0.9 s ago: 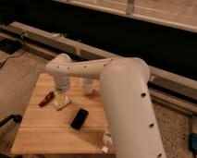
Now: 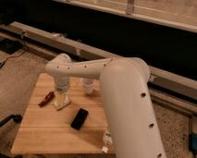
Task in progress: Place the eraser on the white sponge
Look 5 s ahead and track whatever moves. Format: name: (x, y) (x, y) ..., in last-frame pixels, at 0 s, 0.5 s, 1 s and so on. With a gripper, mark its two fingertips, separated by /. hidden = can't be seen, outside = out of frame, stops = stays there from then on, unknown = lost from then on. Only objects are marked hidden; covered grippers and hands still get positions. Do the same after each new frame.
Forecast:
robot's right gripper: (70, 90)/(64, 107) (70, 90)/(64, 107) (70, 90)/(64, 107) (70, 90)/(64, 107) (79, 95)/(72, 113) (84, 102)/(76, 120) (86, 105)/(81, 124) (86, 105)/(85, 125) (84, 105)/(86, 124) (84, 106)/(86, 124) (81, 107)/(84, 125)

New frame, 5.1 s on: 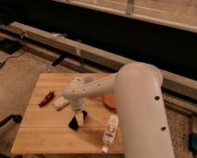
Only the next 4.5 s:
black eraser: (78, 120) (77, 118) (76, 115) (75, 111) (69, 102) (64, 97) (61, 97) (60, 98) (61, 100) (61, 100)
robot's right gripper: (81, 107)/(84, 125) (79, 108)/(81, 123) (80, 113)/(80, 117) (78, 110)/(79, 113) (73, 101)/(73, 105) (68, 96)/(68, 99) (64, 92)/(65, 101) (62, 89)/(65, 105) stops

